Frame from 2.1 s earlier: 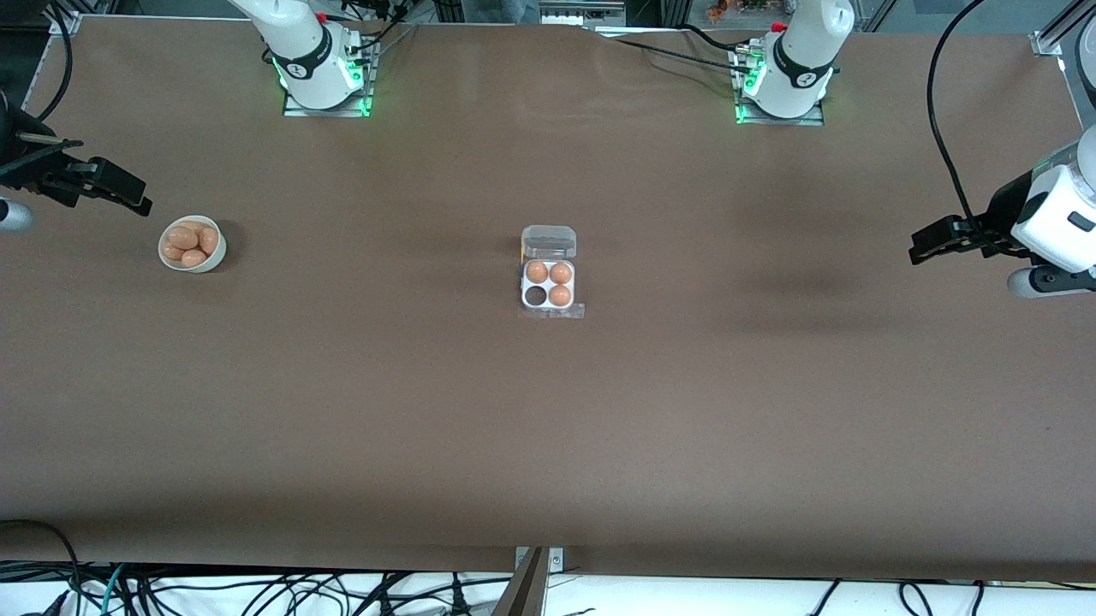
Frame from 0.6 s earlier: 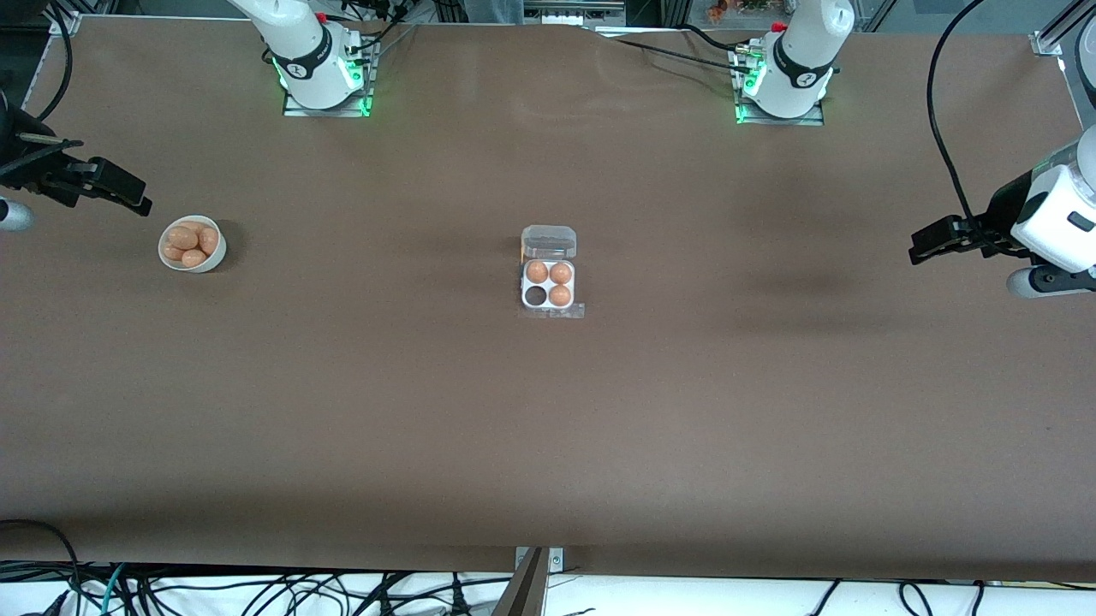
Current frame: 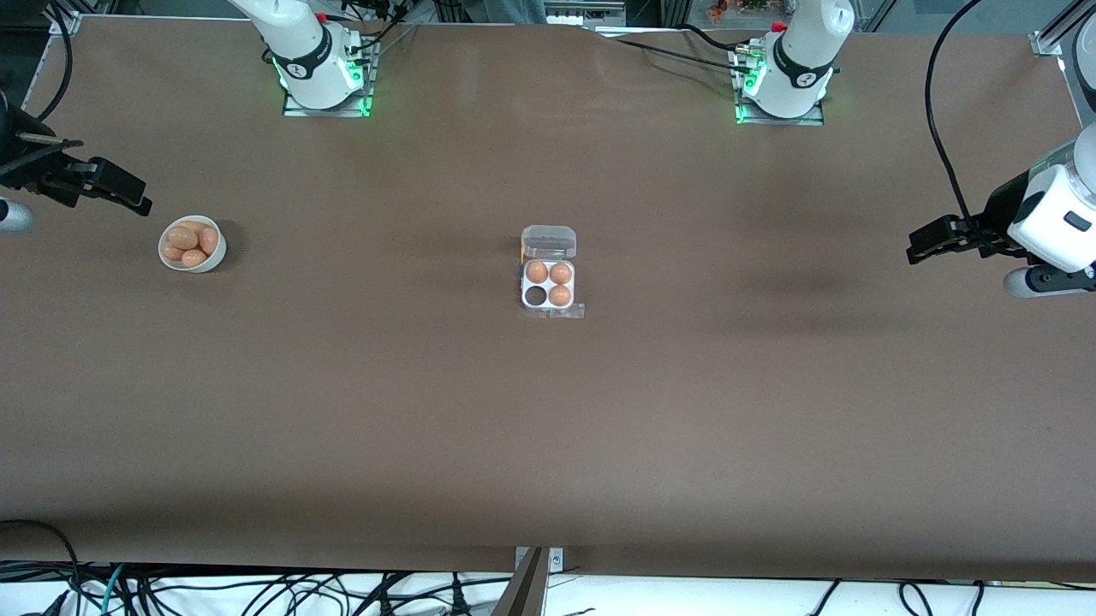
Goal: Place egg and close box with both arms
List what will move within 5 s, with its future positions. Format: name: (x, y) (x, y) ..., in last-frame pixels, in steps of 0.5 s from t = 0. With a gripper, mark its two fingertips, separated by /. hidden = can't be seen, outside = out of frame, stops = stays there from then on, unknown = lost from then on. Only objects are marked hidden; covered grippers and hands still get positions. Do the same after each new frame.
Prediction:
robot's right gripper: (78, 201)/(145, 210) (84, 205)/(151, 213) (126, 234)/(184, 239) (133, 247)/(184, 253) (137, 236)/(183, 237) (144, 237)/(189, 234) (151, 238)/(194, 234) (164, 238)/(194, 235) (170, 237)/(193, 235) (170, 236)/(192, 233) (164, 245)/(189, 242)

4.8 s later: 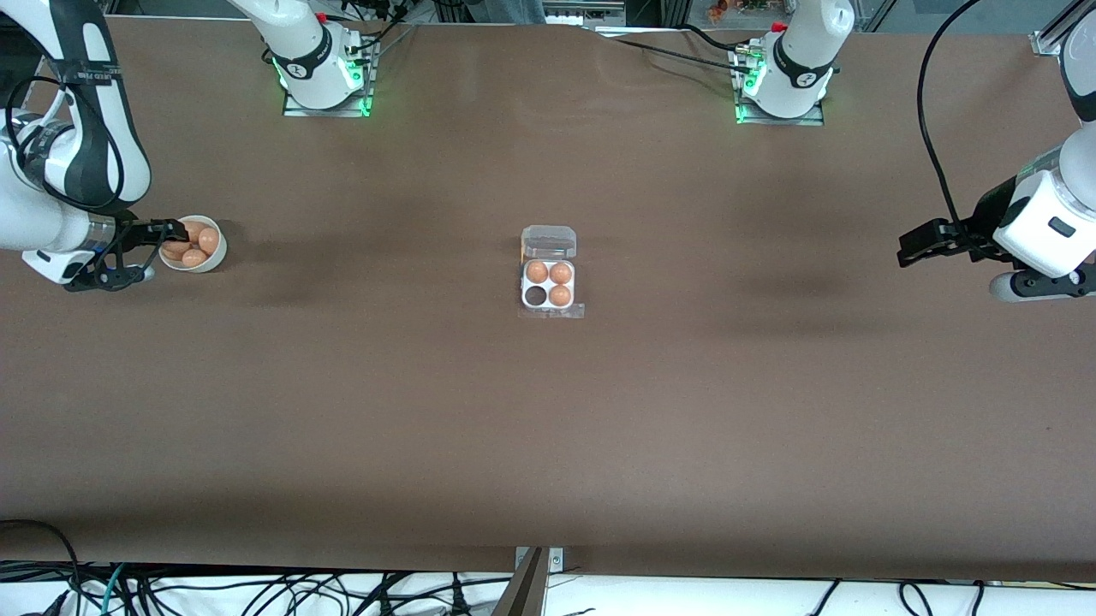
brown egg: (176, 243) (238, 264) hidden (513, 281) (536, 293) (536, 294) (536, 294) hidden (536, 294) stops
robot's left gripper: (903, 260)/(969, 254) (903, 260)/(968, 254) (902, 260)/(968, 255) (901, 261)/(966, 256) (901, 262)/(966, 256) (901, 262)/(964, 257) (875, 261)/(902, 259) (779, 237)/(790, 236) (666, 211)/(666, 211) (603, 199)/(603, 199) (575, 197)/(575, 197)
robot's right gripper: (160, 240)/(183, 237) (222, 256)/(249, 256) (374, 266)/(399, 272) (490, 263)/(511, 272) (522, 276)/(543, 285) (526, 275)/(547, 284) (525, 281)/(549, 291) (509, 289)/(549, 309) (446, 311)/(487, 336) (351, 326)/(396, 347) (226, 303)/(281, 313)

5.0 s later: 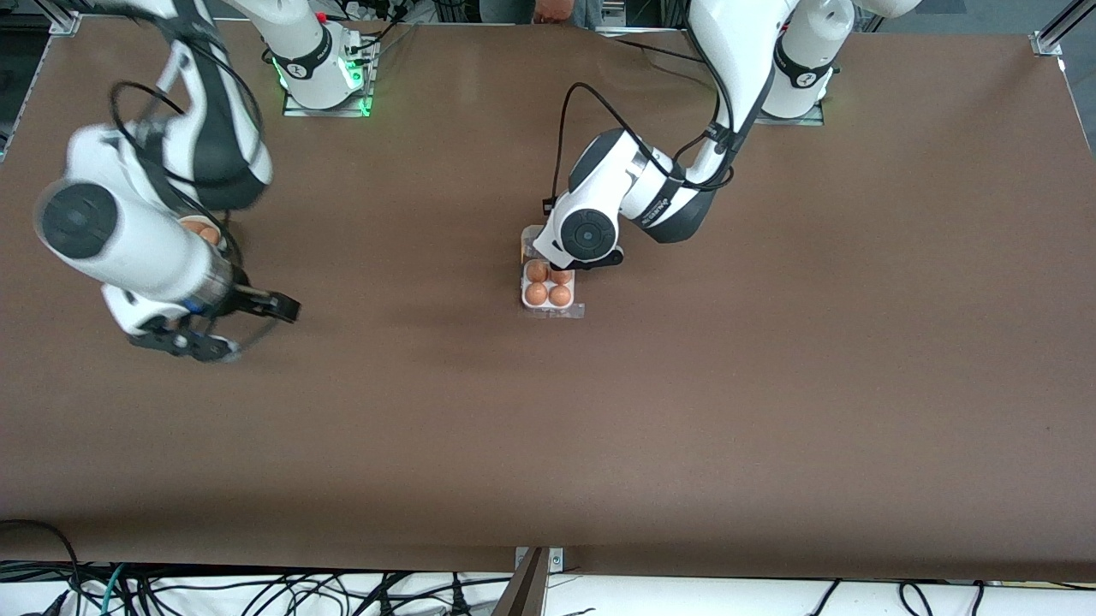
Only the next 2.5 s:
robot's left gripper: (576, 197)/(576, 197) (559, 231)/(559, 231) (583, 284)/(588, 282) (715, 351)/(755, 333) (838, 357)/(888, 326) (910, 317)/(978, 306)
robot's right gripper: (231, 306)/(286, 316) (125, 218)/(188, 229) (69, 190)/(137, 203) (74, 203)/(142, 215) stops

